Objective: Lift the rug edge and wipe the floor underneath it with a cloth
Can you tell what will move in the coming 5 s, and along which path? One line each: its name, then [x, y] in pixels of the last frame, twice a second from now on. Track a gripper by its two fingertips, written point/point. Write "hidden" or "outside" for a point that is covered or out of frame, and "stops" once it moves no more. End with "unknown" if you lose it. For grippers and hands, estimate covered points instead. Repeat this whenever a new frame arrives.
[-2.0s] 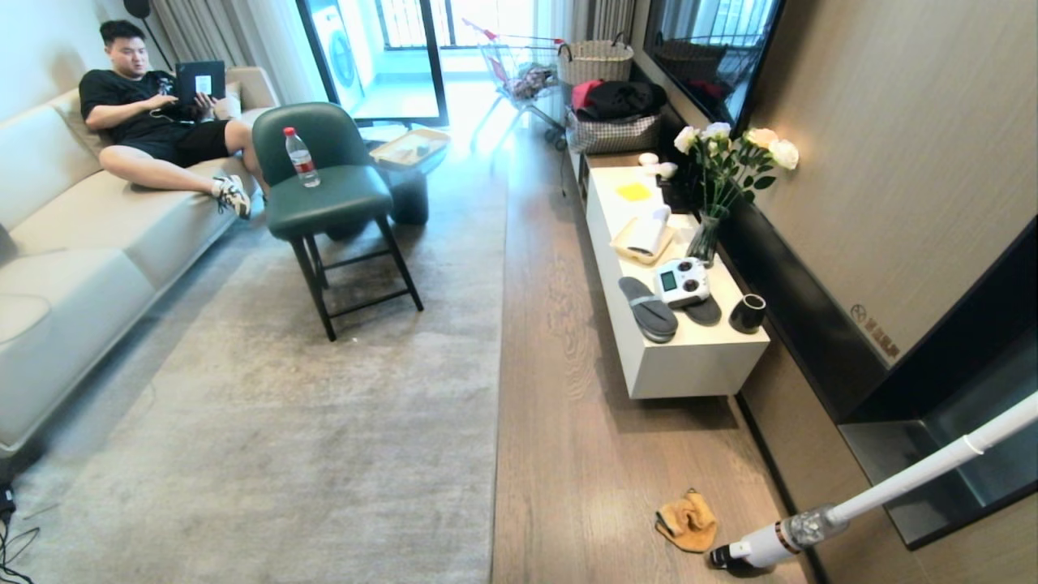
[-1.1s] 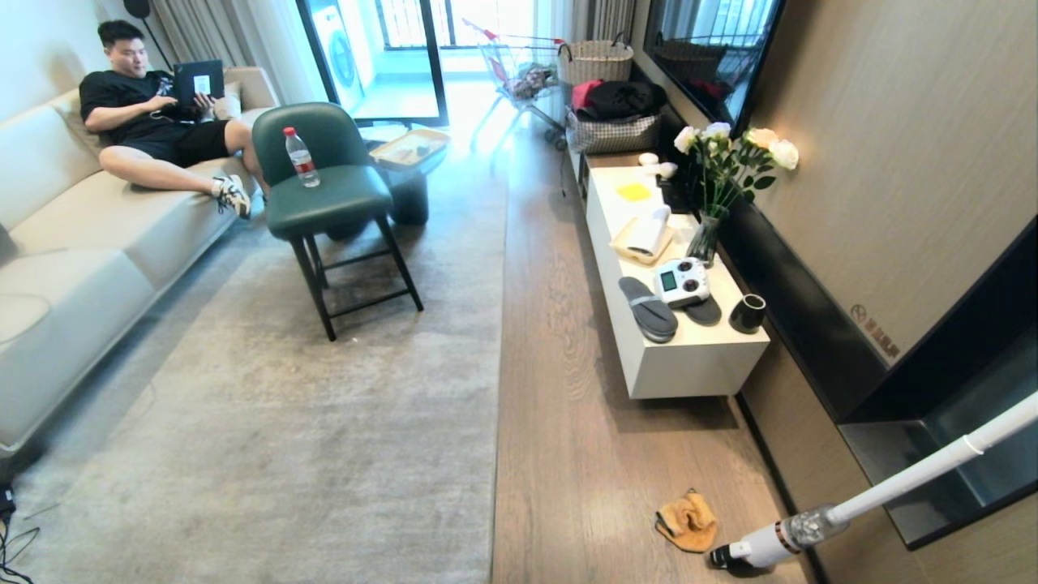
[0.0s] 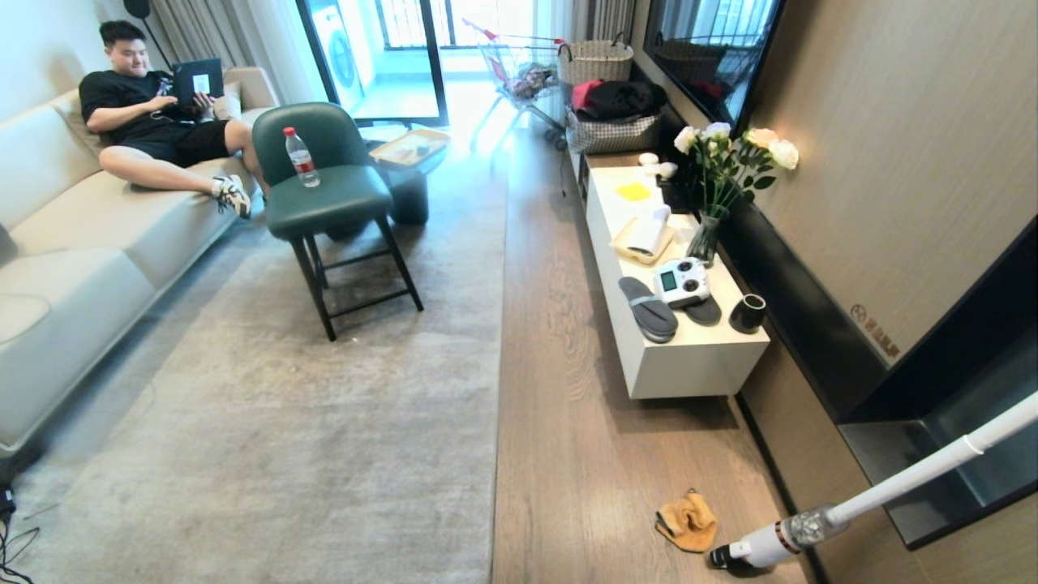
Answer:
orange cleaning cloth: [688, 522] [688, 522] [688, 522] [691, 518] [694, 514] [700, 507] [708, 498] [717, 486] [726, 474] stops

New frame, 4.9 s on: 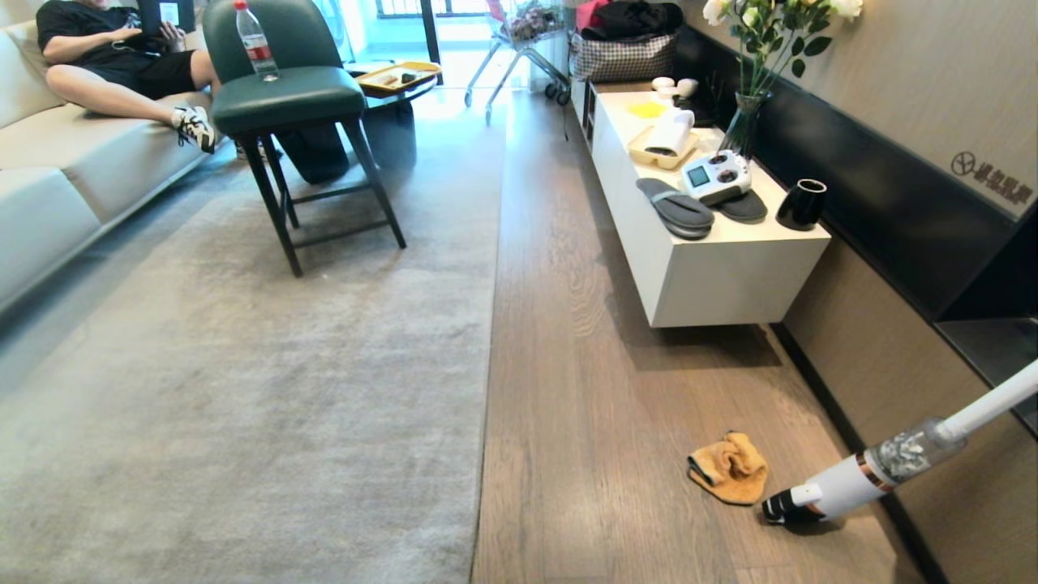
orange cleaning cloth: [730, 469] [731, 464] [731, 464] [732, 463] [736, 442] [742, 419] [749, 396] [760, 373] [772, 352] [787, 331] [808, 309]

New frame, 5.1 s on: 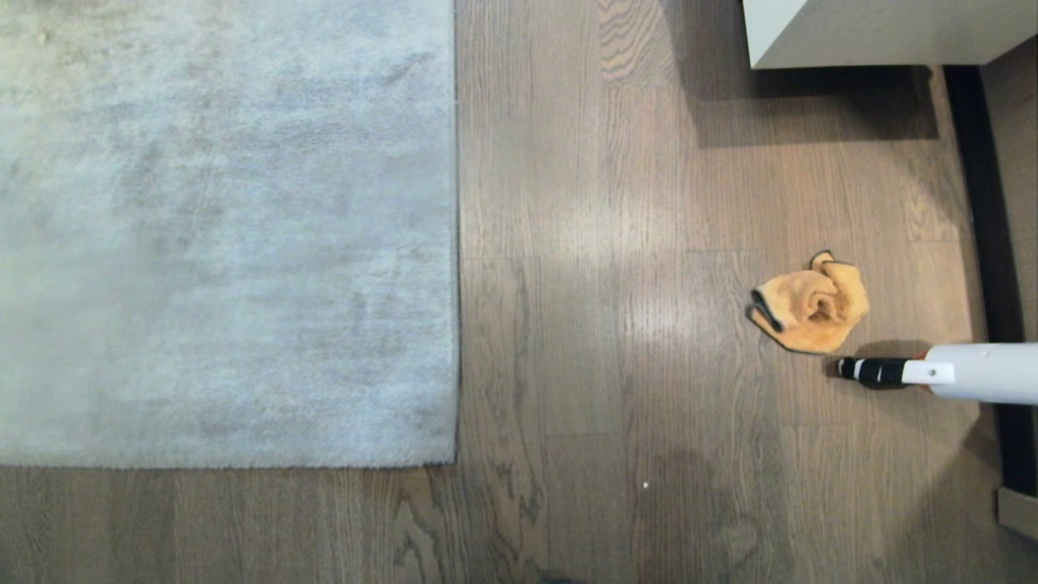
orange cleaning cloth: [811, 307] [837, 285] [871, 262] [909, 241] [916, 238] [924, 235] stops

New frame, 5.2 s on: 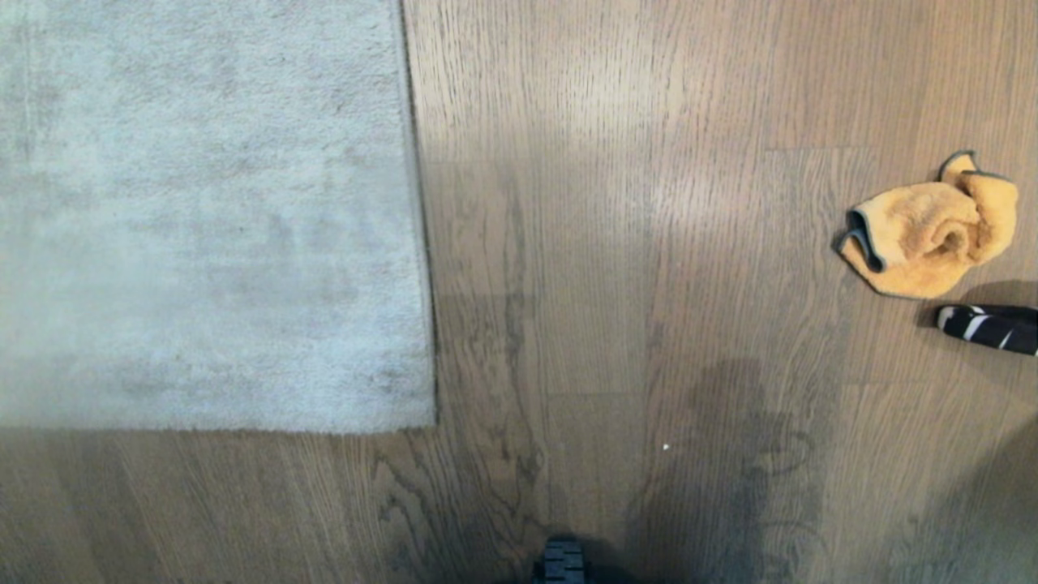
black robot gripper: outside outside outside [955, 417]/[1009, 403] [948, 354]/[1017, 345] [941, 291]/[1026, 288] [937, 247]/[1029, 249] [936, 233]/[1021, 238] [933, 225]/[988, 225] [941, 230]/[975, 226] [951, 235]/[969, 230]

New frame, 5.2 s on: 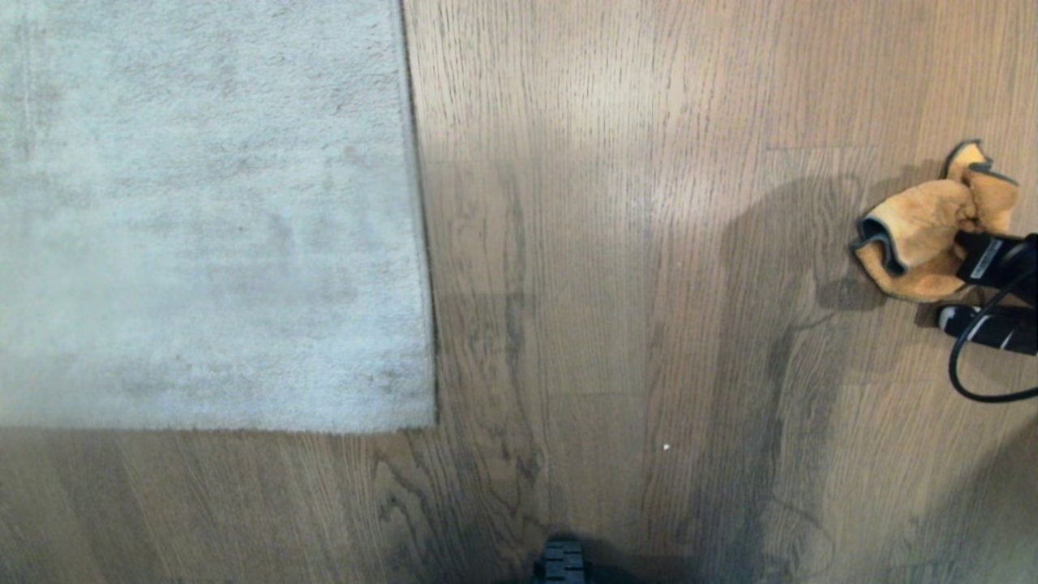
orange cleaning cloth: [939, 227] [956, 221] [972, 215] [987, 228] [985, 289] [986, 360] [991, 449] [983, 509] [984, 520] [984, 528] [984, 529]
black robot gripper: [955, 237]/[967, 232] [985, 234]/[993, 229] [1015, 231]/[1020, 226] outside outside outside outside outside outside outside outside

